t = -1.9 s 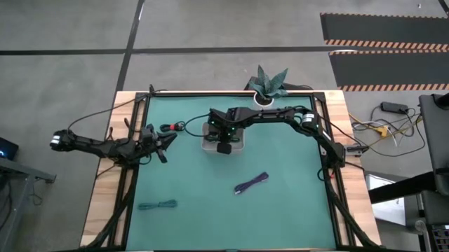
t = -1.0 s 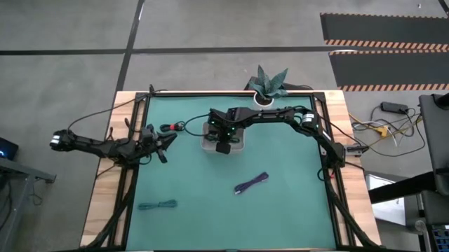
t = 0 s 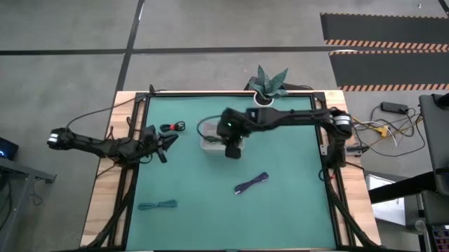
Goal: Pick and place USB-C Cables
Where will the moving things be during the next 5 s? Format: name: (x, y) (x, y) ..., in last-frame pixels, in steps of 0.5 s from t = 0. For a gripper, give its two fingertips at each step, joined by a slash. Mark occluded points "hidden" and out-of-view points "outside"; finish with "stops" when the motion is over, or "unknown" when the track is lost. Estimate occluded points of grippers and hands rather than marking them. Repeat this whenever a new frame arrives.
robot's left gripper: (178, 136)/(178, 136) (184, 136)/(184, 137) (190, 131)/(190, 132) (190, 126)/(190, 126) (184, 131)/(184, 131) (175, 136)/(175, 136) (174, 127)/(174, 132) (173, 122)/(175, 128) (173, 124)/(174, 131) stops
robot's right gripper: (221, 143)/(221, 139) (224, 154)/(223, 150) (239, 139)/(239, 136) (245, 128)/(245, 125) (251, 121)/(251, 118) (257, 118)/(257, 115) stops

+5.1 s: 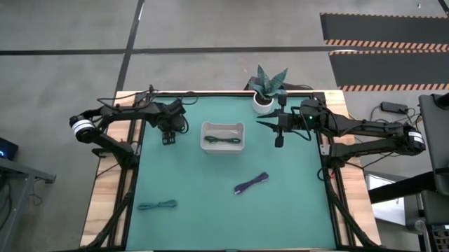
black cable with red tie: (173, 127) (173, 127) (173, 124) (179, 111) (189, 108) (202, 111) (215, 114) (221, 120) (220, 126) stops
robot's left gripper: (171, 124)/(172, 133) (171, 126)/(171, 130) (172, 125)/(172, 126) (181, 112)/(181, 113) (191, 104)/(191, 105) (203, 108)/(203, 109) (212, 115)/(213, 116) (219, 121)/(219, 122) (216, 129)/(216, 130) stops

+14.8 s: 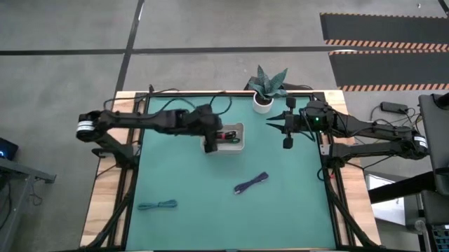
robot's left gripper: (222, 127)/(223, 131) (218, 135)/(219, 139) (216, 136)/(216, 140) stops
robot's right gripper: (266, 122)/(266, 120) (263, 126)/(263, 123) (256, 159)/(255, 157) (255, 175)/(254, 172) (252, 179)/(251, 177) (250, 182)/(249, 178) (254, 189)/(251, 181) (251, 190)/(249, 185) (250, 187)/(250, 186) (250, 187)/(250, 186) (251, 181)/(251, 181)

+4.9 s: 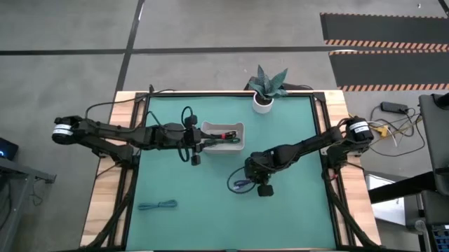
purple bundled cable: (250, 181) (239, 164) (228, 148) (222, 138) stops
robot's left gripper: (214, 137)/(215, 141) (204, 130)/(205, 134) (189, 128)/(189, 132) (188, 128)/(189, 132) (193, 130)/(194, 133) stops
robot's right gripper: (252, 183)/(252, 182) (248, 165)/(248, 164) (231, 146)/(231, 145) (226, 136)/(226, 135) (225, 131)/(226, 130) stops

